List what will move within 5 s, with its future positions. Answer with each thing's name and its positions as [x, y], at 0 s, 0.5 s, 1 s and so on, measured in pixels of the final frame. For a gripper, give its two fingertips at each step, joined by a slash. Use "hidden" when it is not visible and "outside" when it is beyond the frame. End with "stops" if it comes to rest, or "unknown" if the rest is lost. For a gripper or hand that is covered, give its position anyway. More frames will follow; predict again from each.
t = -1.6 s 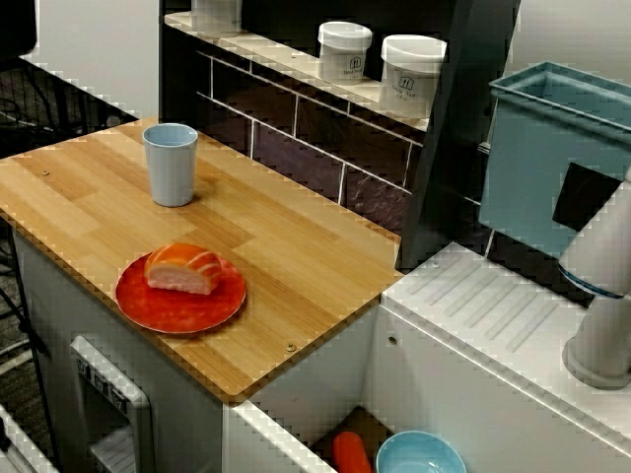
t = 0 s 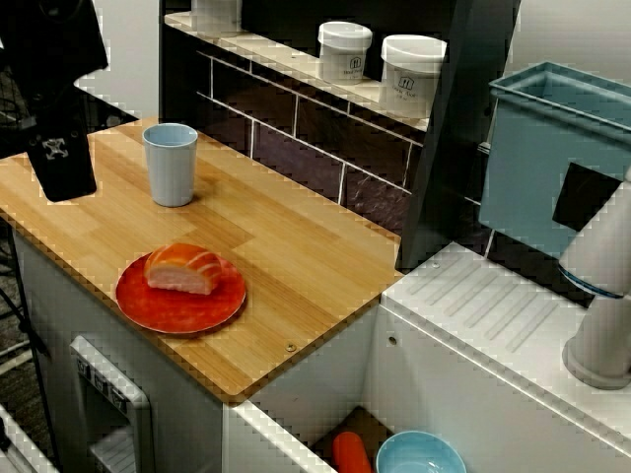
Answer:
black robot gripper: [73, 196]/[67, 159] [77, 205]/[77, 165] [82, 215]/[87, 170] [112, 193]/[118, 151] [116, 200]/[121, 156] [122, 209]/[127, 164] [151, 251]/[154, 204] [177, 265]/[183, 220] [181, 256]/[186, 212] [173, 252]/[179, 209] [175, 266]/[181, 222]

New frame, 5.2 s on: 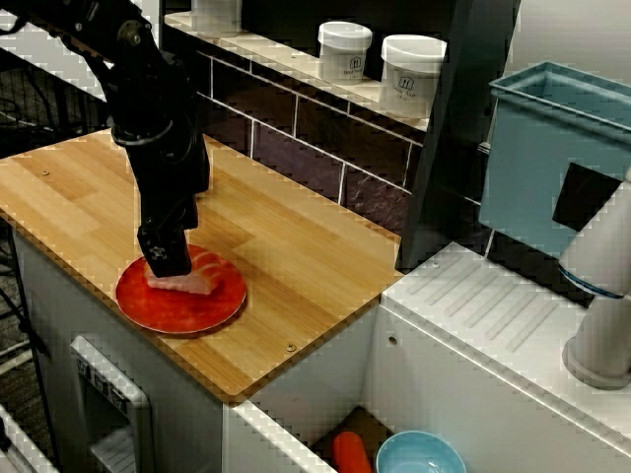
salmon sushi toy: [183, 269] [182, 269] [173, 260] [158, 240] [118, 199] [93, 186] [88, 194] [86, 202] stops
black robot gripper: [174, 274]/[180, 230] [172, 285]/[176, 247] [163, 276]/[164, 246] [148, 254]/[144, 232] [116, 211]/[100, 191] [97, 195]/[73, 176] [97, 187]/[66, 168] [95, 170]/[58, 151] [104, 139]/[74, 122] [114, 121]/[87, 106] [115, 133]/[92, 117]

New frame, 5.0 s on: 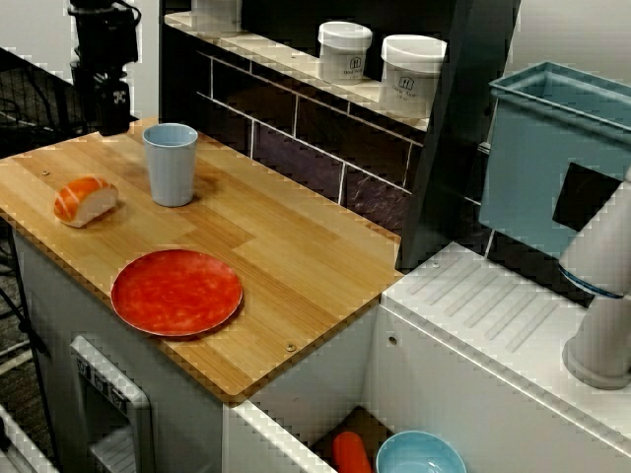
light blue cup: [171, 165] [171, 165] [173, 165] [174, 165] [182, 166] [194, 169] stops
black robot gripper: [115, 133]/[92, 117] [125, 156]/[101, 140] [131, 158]/[106, 142] [136, 160]/[111, 145] [143, 170]/[119, 157] [152, 191]/[127, 178] [148, 193]/[127, 179] [141, 191]/[131, 176] [134, 190]/[134, 173] [131, 175]/[145, 160] [132, 160]/[156, 147]

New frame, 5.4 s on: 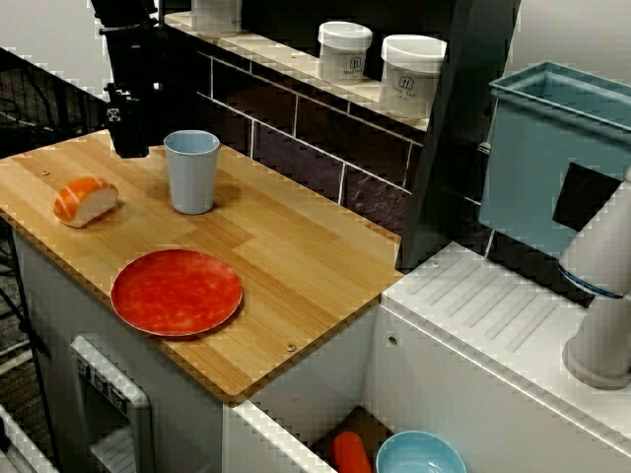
light blue cup: [192, 171] [192, 171] [193, 171] [200, 177] [214, 187] [228, 197] [236, 201] [244, 204] [251, 207] [256, 209] [256, 209]
black robot gripper: [134, 156]/[160, 143] [138, 161]/[163, 148] [151, 170]/[174, 156] [162, 183]/[184, 168] [170, 192]/[191, 178] [178, 200]/[198, 187] [168, 199]/[182, 184] [153, 197]/[160, 177] [139, 194]/[138, 170] [125, 195]/[114, 169] [115, 210]/[84, 190]

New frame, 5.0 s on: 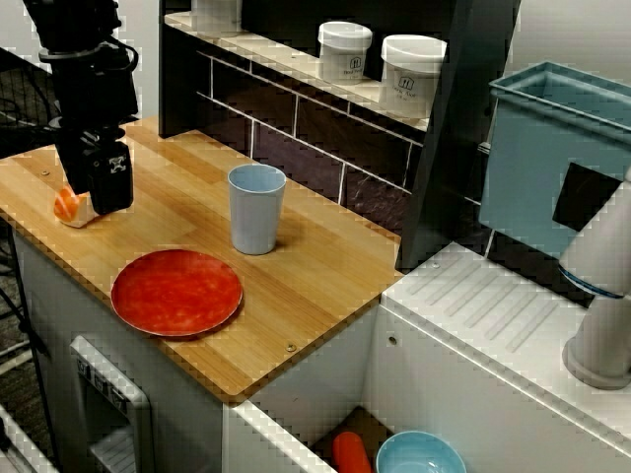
light blue cup: [256, 209] [256, 209] [256, 209] [256, 209] [256, 209] [256, 209] [256, 209] [245, 204] [228, 195] [216, 184] [233, 184]
black robot gripper: [115, 210]/[84, 190] [146, 174]/[107, 157] [187, 164]/[144, 148] [221, 157]/[175, 143] [232, 165]/[186, 151] [245, 176]/[198, 161] [246, 189]/[199, 175] [235, 187]/[204, 179] [216, 177]/[203, 175] [202, 165]/[191, 162] [217, 165]/[207, 161]

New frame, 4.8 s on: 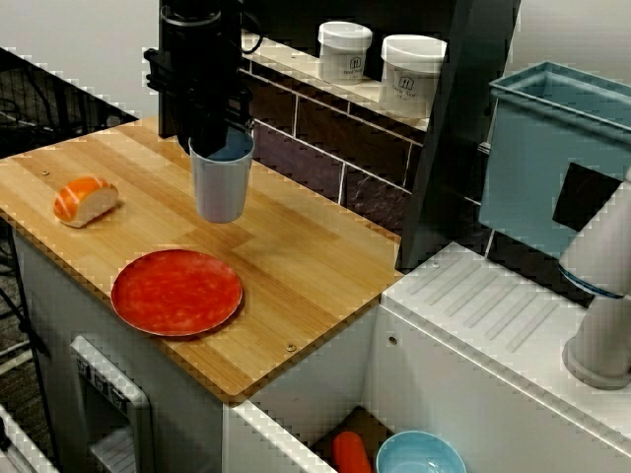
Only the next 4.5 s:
light blue cup: [221, 175] [251, 192] [272, 200] [278, 207] [282, 218] [284, 224] [275, 212] [269, 212] [266, 200] [274, 195]
black robot gripper: [206, 156]/[196, 153] [235, 174]/[226, 169] [255, 185]/[247, 179] [262, 194]/[254, 187] [268, 207]/[259, 198] [270, 214]/[261, 205] [258, 200]/[250, 191] [252, 194]/[244, 188] [252, 179]/[242, 174] [262, 174]/[251, 169]

